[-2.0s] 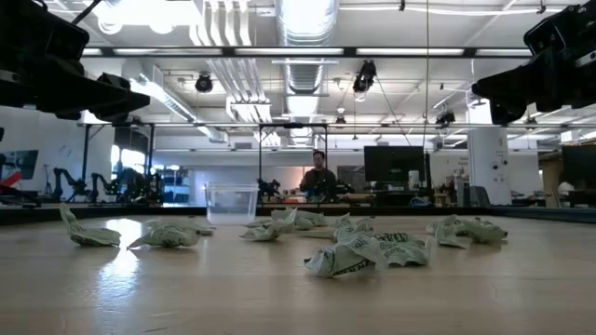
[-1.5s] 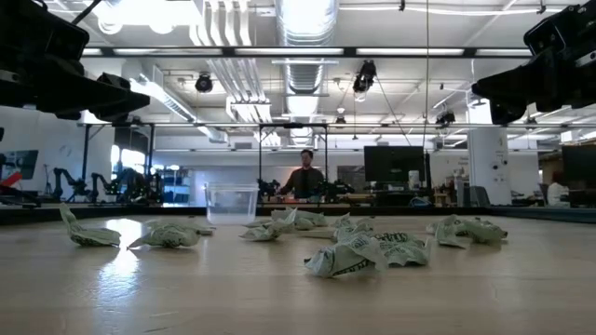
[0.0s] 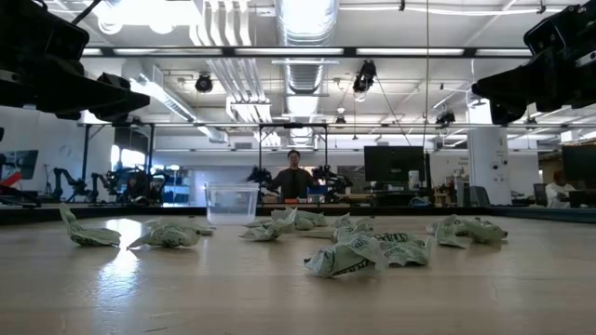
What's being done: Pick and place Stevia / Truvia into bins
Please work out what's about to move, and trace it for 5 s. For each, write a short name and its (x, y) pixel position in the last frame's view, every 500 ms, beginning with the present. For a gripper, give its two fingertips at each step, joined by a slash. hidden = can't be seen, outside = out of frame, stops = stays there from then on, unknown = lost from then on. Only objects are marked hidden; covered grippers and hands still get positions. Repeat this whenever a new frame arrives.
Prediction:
robot's left gripper: (144, 115)/(124, 112) (144, 115)/(124, 113) (150, 84)/(132, 77) (154, 50)/(139, 40) (151, 45)/(132, 34) outside (152, 23)/(132, 6) (184, 61)/(170, 52) (182, 143)/(170, 136) (164, 142)/(149, 137) (143, 177)/(121, 175)
robot's right gripper: (477, 87)/(473, 89) (477, 87)/(473, 89) (475, 73)/(472, 76) (475, 57)/(472, 61) (477, 30)/(474, 35) (471, 35)/(469, 37) (467, 49)/(465, 52) (470, 32)/(468, 34) (470, 33)/(468, 36) (470, 60)/(467, 62) (473, 61)/(465, 66)

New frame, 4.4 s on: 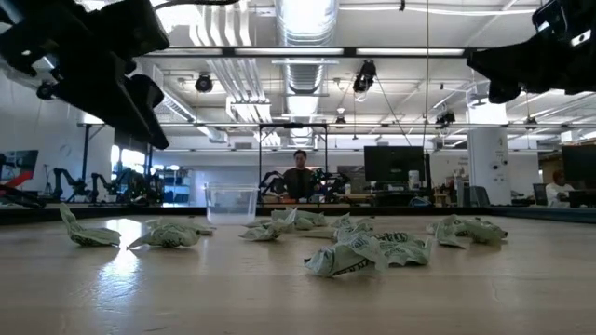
green sweetener packet: (89, 232) (89, 232) (89, 232) (89, 232) (89, 232) (132, 197) (175, 163) (211, 141) (221, 168) (231, 195) (230, 217)
robot's left gripper: (164, 144)/(150, 139) (150, 174)/(130, 173) (108, 206)/(82, 207) (91, 226)/(60, 231) (78, 241)/(58, 246) (85, 232)/(85, 232) (161, 161)/(161, 161) (214, 151)/(214, 151) (221, 168)/(221, 168) (224, 170)/(224, 170) (229, 162)/(229, 164)
robot's right gripper: (470, 60)/(467, 62) (472, 61)/(465, 66) (477, 59)/(468, 65) (477, 60)/(469, 65) (477, 61)/(469, 66) (476, 61)/(469, 66) (476, 65)/(469, 69) (476, 65)/(469, 69) (476, 66)/(469, 70) (476, 66)/(469, 70) (487, 101)/(479, 105)

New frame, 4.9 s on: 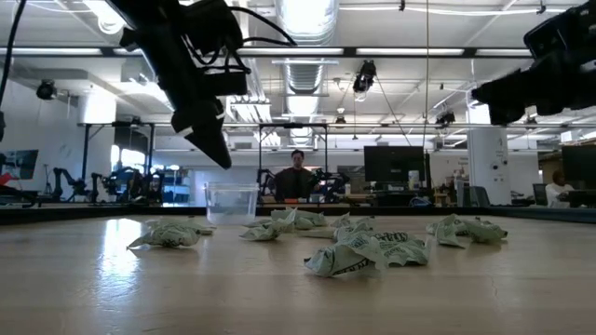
green sweetener packet: (463, 224) (463, 224) (463, 224) (463, 224) (463, 224) (474, 213) (523, 161) (573, 108) hidden hidden hidden
robot's left gripper: (228, 164)/(228, 166) (235, 154)/(234, 156) (234, 132)/(232, 133) (229, 123)/(227, 124) stops
robot's right gripper: (481, 92)/(474, 96) (472, 93)/(465, 98) (458, 177)/(455, 178) (449, 214)/(443, 212) (460, 224)/(452, 222) (456, 224)/(456, 224) (452, 184)/(452, 184) (553, 103)/(553, 103) outside outside outside

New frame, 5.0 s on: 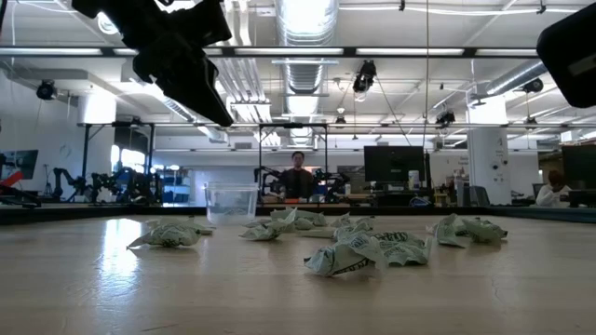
green sweetener packet: (190, 229) (190, 229) (190, 229) (190, 229) (190, 229) (190, 229) (191, 228) (207, 205) (232, 163) (233, 154) (229, 179)
robot's left gripper: (230, 124)/(228, 125) (230, 125)/(228, 126) (228, 128)/(225, 128) (201, 171)/(195, 171) (192, 208)/(183, 212) (191, 227)/(183, 232) (188, 228)/(187, 228) (205, 207)/(205, 207) (235, 155)/(235, 155) (233, 159)/(233, 159) (230, 167)/(230, 167)
robot's right gripper: outside outside outside outside outside/(592, 12) outside/(594, 12) stops

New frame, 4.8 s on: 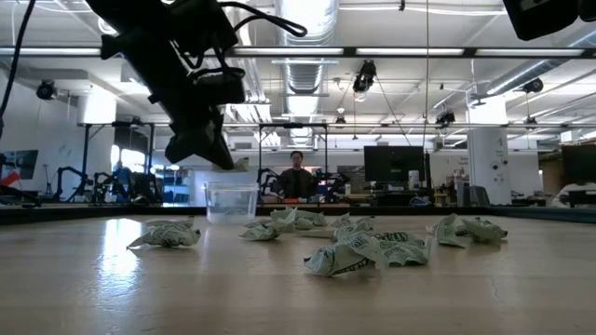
green sweetener packet: (230, 165) (226, 201) (227, 205) (227, 210) stops
green sweetener packet: (458, 228) (458, 228) (458, 228) (458, 228) (458, 228) (458, 228) (458, 228) (455, 227) (481, 179) (506, 132) (531, 84)
robot's left gripper: (230, 166)/(230, 166) (230, 165)/(230, 168) (232, 152)/(232, 157) stops
robot's right gripper: outside outside (497, 73)/(488, 73) (456, 142)/(451, 143) (460, 158)/(449, 158) (459, 210)/(447, 206) (459, 225)/(446, 220) (455, 230)/(447, 226) (450, 227)/(450, 227) (448, 190)/(448, 190) (542, 93)/(542, 93)

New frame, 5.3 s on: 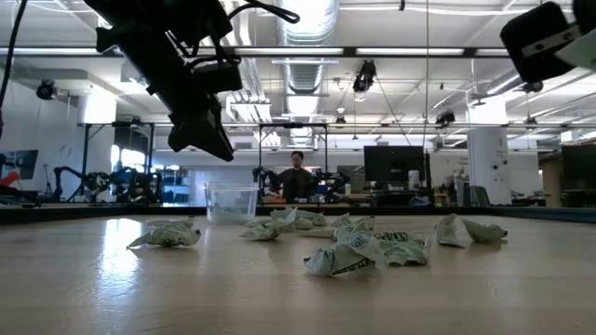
robot's left gripper: (230, 153)/(230, 158) (230, 153)/(230, 158) (231, 153)/(231, 158) (231, 153)/(231, 158) (227, 151)/(226, 156) (203, 147)/(200, 148) (160, 194)/(157, 196) (172, 200)/(169, 203) (171, 209)/(168, 212) (169, 214)/(166, 217) (168, 230)/(165, 234)

